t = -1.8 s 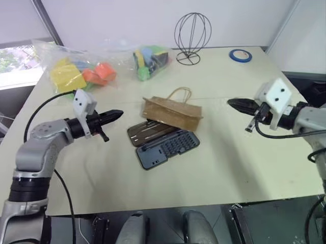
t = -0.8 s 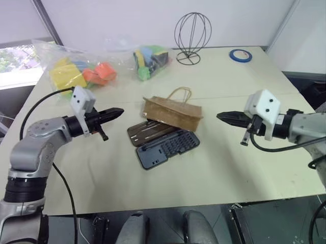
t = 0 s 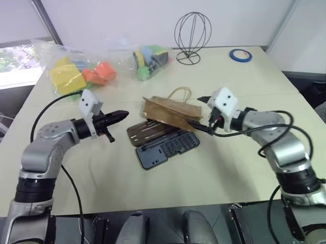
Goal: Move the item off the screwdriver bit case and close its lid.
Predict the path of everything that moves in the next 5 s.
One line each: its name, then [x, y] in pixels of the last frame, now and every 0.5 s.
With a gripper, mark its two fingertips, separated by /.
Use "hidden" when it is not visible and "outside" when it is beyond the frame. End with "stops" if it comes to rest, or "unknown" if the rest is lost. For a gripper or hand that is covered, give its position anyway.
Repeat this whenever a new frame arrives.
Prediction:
brown paper bag: [172, 112] [171, 112] [225, 107] [279, 101] [291, 115] [287, 123] stops
screwdriver bit case: [161, 139] [161, 139] [161, 139] [161, 139] [161, 139] [161, 139] [161, 139] [160, 139] [158, 138] [166, 136] [177, 132]
right gripper: [187, 121]/[197, 99] [183, 122]/[187, 111] [228, 118]/[232, 110] [274, 114]/[276, 110] [284, 125]/[287, 122] [284, 100]/[287, 91] [207, 100]/[221, 81] [180, 108]/[192, 94] [170, 116]/[177, 110] [180, 114]/[182, 114] [194, 114]/[196, 115]

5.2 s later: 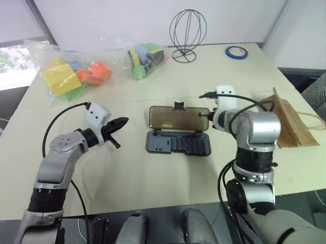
screwdriver bit case: [179, 131] [177, 140] [177, 146] stops
left gripper: [128, 118]/[128, 120] [131, 119]/[130, 121] [130, 120]/[130, 122] [134, 124]/[134, 126] [148, 140]/[148, 142] [163, 156]/[162, 158] [165, 159]/[164, 161] stops
right gripper: [199, 113]/[200, 115] [197, 123]/[198, 125] [194, 127]/[195, 130] [195, 128]/[193, 135] [193, 125]/[197, 122] [191, 121]/[201, 110] [187, 126]/[198, 112] [183, 128]/[192, 114] [185, 124]/[188, 124] [186, 130]/[188, 121] [187, 128]/[188, 124]

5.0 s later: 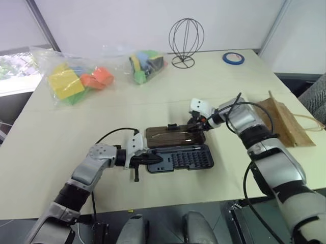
left gripper: [163, 159]/[162, 161] [162, 158]/[162, 160] [160, 153]/[159, 155] [158, 150]/[157, 152] [150, 144]/[150, 146] [151, 151]/[150, 153] [151, 153]/[151, 155] stops
right gripper: [187, 128]/[188, 124] [188, 127]/[190, 129] [192, 130]/[194, 131] [192, 137]/[194, 138] [188, 128]/[189, 125] [192, 123]/[194, 121] [194, 124]/[196, 121] [192, 129]/[196, 118] [190, 128]/[194, 117] [190, 127]/[192, 125] [191, 127]/[193, 126]

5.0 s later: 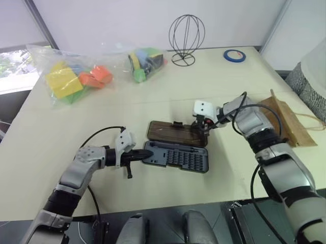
left gripper: [153, 152]/[153, 154] [148, 140]/[147, 142] [147, 132]/[146, 134] [148, 130]/[148, 132] [150, 129]/[149, 131] [148, 136]/[147, 138] [154, 151]/[153, 154] [157, 154]/[156, 156] stops
right gripper: [191, 127]/[193, 126] [189, 126]/[191, 126] [191, 129]/[193, 129] [191, 131]/[193, 130] [190, 133]/[193, 131] [191, 118]/[194, 116] [187, 125]/[193, 111] [186, 127]/[190, 114] [184, 127]/[188, 115] [183, 127]/[186, 115] [181, 125]/[184, 120]

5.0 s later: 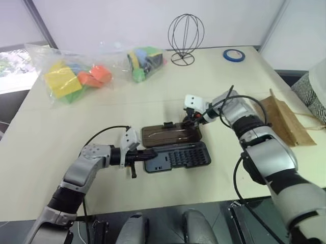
screwdriver bit case: [175, 147] [166, 141] [168, 140] [167, 140] [167, 140] [169, 141] [171, 144] [173, 152] [177, 153] stops
left gripper: [158, 154]/[157, 156] [158, 153]/[157, 155] [155, 147]/[155, 149] [146, 132]/[146, 134] [138, 116]/[137, 118] [143, 122]/[142, 124] [147, 129]/[146, 131] [152, 138]/[151, 140] [159, 136]/[158, 138] [169, 128]/[168, 130] [169, 133]/[169, 135]
right gripper: [181, 125]/[184, 120] [183, 124]/[185, 124] [186, 127]/[188, 128] [184, 127]/[186, 129] [182, 128]/[184, 129] [183, 128]/[183, 122] [190, 120]/[189, 103] [203, 103]/[207, 81] [187, 139]/[191, 121] [184, 178]/[185, 161] [179, 174]/[180, 171]

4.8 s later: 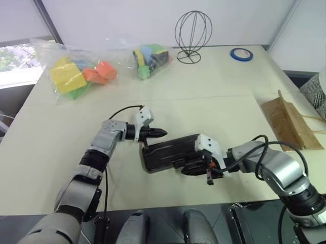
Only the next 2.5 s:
left gripper: [168, 132]/[167, 134] [172, 134]/[172, 136] [174, 136]/[174, 138] [174, 138]/[173, 140] [167, 136]/[167, 138] [142, 123]/[141, 125]
right gripper: [181, 172]/[182, 170] [177, 175]/[178, 173] [174, 166]/[175, 164] [177, 167]/[178, 165] [185, 164]/[186, 162] [208, 149]/[209, 147]

